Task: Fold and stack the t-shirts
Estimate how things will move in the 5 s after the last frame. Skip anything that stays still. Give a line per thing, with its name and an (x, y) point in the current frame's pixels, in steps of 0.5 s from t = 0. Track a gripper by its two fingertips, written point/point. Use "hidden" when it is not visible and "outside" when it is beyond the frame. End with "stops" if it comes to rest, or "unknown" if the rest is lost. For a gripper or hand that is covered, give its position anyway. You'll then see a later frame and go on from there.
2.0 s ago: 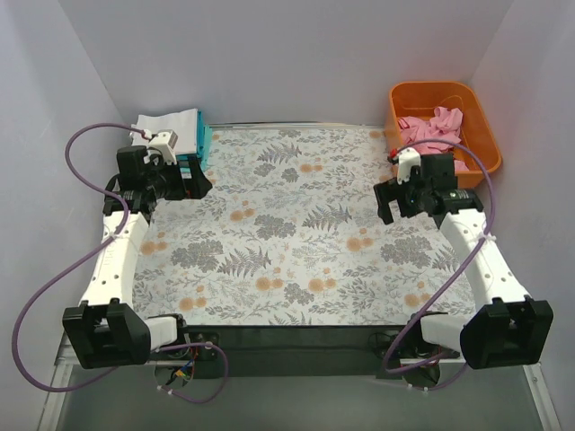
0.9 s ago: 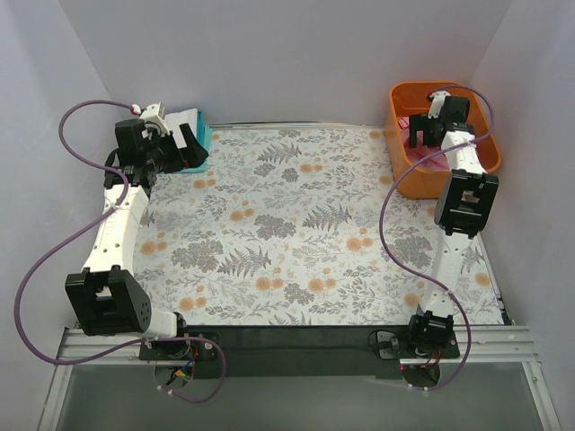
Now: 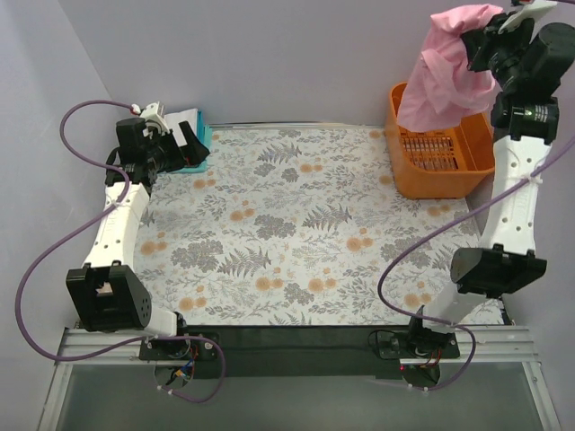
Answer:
pink t-shirt: (448, 71) (368, 141) (317, 204) (315, 226) (312, 229) (303, 234) (294, 238) (293, 238) (292, 237) (286, 230) (286, 221)
robot's left gripper: (180, 158)/(209, 150) (175, 149)/(205, 143) (186, 159)/(215, 162) (244, 223)/(257, 238) (264, 179)/(279, 188) (276, 214)/(278, 215) (236, 224)/(247, 230) (251, 198)/(265, 204) (273, 205)/(276, 205) (250, 182)/(252, 182) (247, 187)/(249, 187)
robot's right gripper: (467, 32)/(469, 31) (391, 52)/(393, 51) (307, 210)/(316, 198) (349, 219)/(365, 208) (366, 251)/(379, 231) (369, 238)/(385, 229) (357, 236)/(371, 229) (346, 223)/(359, 216) (349, 220)/(350, 220) (348, 204)/(363, 198) (343, 224)/(344, 224)

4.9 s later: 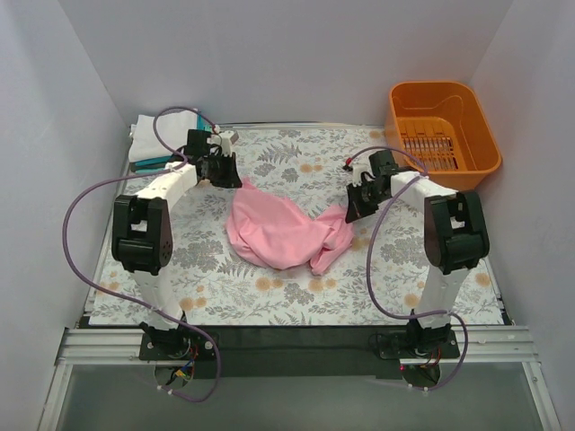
pink t-shirt: (286, 230) (291, 167) (287, 215) (287, 215) (287, 215) (287, 214) (287, 209) (291, 212) (291, 220) (288, 220) (287, 214)
robot's left gripper: (240, 184)/(242, 185) (202, 128)/(205, 128) (204, 260)/(214, 271) (205, 211)/(217, 216) (219, 202)/(229, 203) (228, 206)/(238, 207) (235, 202)/(237, 202) (226, 187)/(228, 188) (220, 285)/(221, 287) (221, 279)/(222, 281) (222, 277)/(223, 279)
robot's right gripper: (347, 220)/(348, 219) (382, 150)/(383, 150) (381, 259)/(392, 239) (378, 244)/(386, 232) (376, 228)/(384, 218) (375, 231)/(383, 224) (379, 241)/(379, 241) (385, 230)/(385, 229) (395, 275)/(399, 263) (391, 275)/(394, 264) (392, 272)/(393, 270)

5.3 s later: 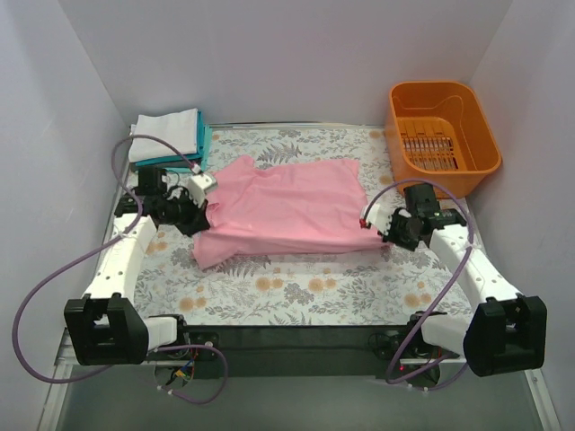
pink t-shirt: (286, 210) (274, 162) (281, 188) (290, 205) (295, 215) (295, 215) (295, 215) (281, 187) (277, 174) (287, 184) (287, 219)
robot's left gripper: (209, 226)/(211, 227) (181, 126)/(184, 127) (195, 176)/(198, 178) (208, 235)/(210, 237) (209, 237)/(211, 239) (210, 238)/(211, 240) (210, 239)/(212, 240) (198, 186)/(201, 187) (154, 103)/(158, 105) (83, 140)/(91, 142) (155, 145)/(159, 147)
robot's right gripper: (397, 241)/(398, 240) (411, 123)/(412, 122) (384, 203)/(385, 202) (376, 264)/(378, 254) (376, 280)/(377, 268) (373, 268)/(375, 256) (374, 271)/(374, 270) (377, 216)/(377, 215) (418, 101)/(419, 100) (538, 104)/(542, 102) (405, 148)/(406, 147)

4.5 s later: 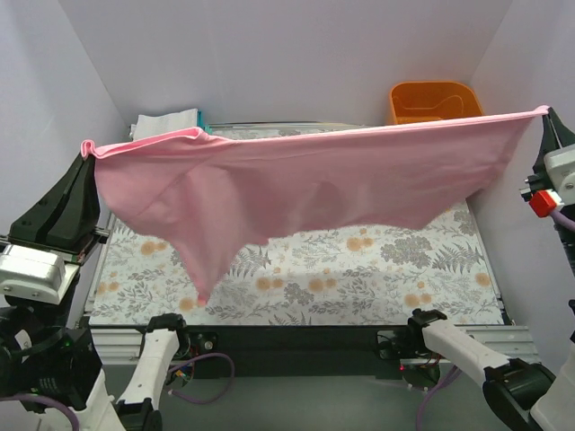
pink t-shirt: (287, 184) (287, 219) (286, 253) (285, 250) (284, 236) (283, 231) (280, 238) (279, 244) stops
robot's left gripper: (83, 141)/(90, 143) (162, 151)/(166, 153) (202, 180)/(204, 181) (216, 151)/(218, 152) (207, 152)/(221, 157) (206, 230)/(216, 231) (192, 229)/(201, 230) (187, 257)/(197, 260) (191, 166)/(206, 170) (197, 156)/(215, 157) (202, 160)/(219, 161)
robot's right gripper: (541, 104)/(544, 102) (400, 153)/(401, 152) (366, 182)/(366, 181) (368, 156)/(369, 155) (361, 167)/(370, 154) (368, 238)/(372, 231) (369, 241)/(372, 235) (368, 263)/(372, 255) (366, 170)/(372, 165) (360, 175)/(368, 171) (363, 172)/(364, 171)

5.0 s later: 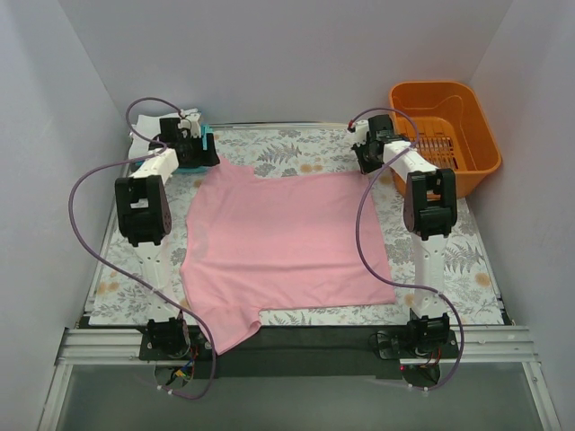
pink t-shirt: (279, 246) (279, 250) (279, 253) (279, 257) (279, 260) (279, 260) (279, 260) (279, 260) (279, 260) (279, 260) (279, 253)
robot's left gripper: (203, 161)/(220, 161) (219, 160)/(226, 161) (219, 152)/(222, 153) (213, 163)/(216, 164) (217, 224)/(219, 225) (215, 223)/(217, 224) (212, 230)/(219, 234) (204, 201)/(213, 204) (202, 205)/(210, 207) (201, 200)/(209, 203) (201, 211)/(208, 212)
robot's right gripper: (363, 172)/(364, 171) (362, 171)/(363, 171) (363, 166)/(364, 166) (370, 174)/(371, 173) (372, 207)/(372, 206) (372, 203)/(373, 203) (370, 218)/(376, 212) (365, 176)/(367, 174) (361, 194)/(364, 191) (361, 177)/(364, 175) (358, 204)/(360, 203)

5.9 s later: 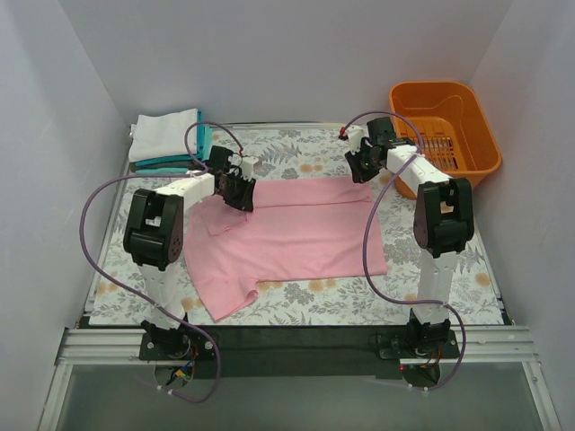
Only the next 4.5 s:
pink t-shirt: (279, 237) (279, 231) (280, 224) (280, 222) (280, 222) (280, 222) (280, 222) (280, 224) (279, 225) (279, 220)
robot's left gripper: (250, 208)/(254, 210) (233, 196)/(240, 199) (210, 199)/(218, 200) (216, 188)/(226, 191) (206, 244)/(215, 251) (201, 275)/(207, 284) (201, 256)/(207, 264) (202, 267)/(206, 273) (196, 276)/(198, 278) (194, 235)/(196, 237)
robot's right gripper: (354, 181)/(358, 179) (354, 182)/(357, 179) (356, 190)/(359, 188) (354, 193)/(368, 182) (376, 249)/(383, 236) (379, 261)/(385, 249) (375, 258)/(379, 246) (377, 251)/(377, 250) (383, 258)/(384, 257) (384, 232)/(385, 231)

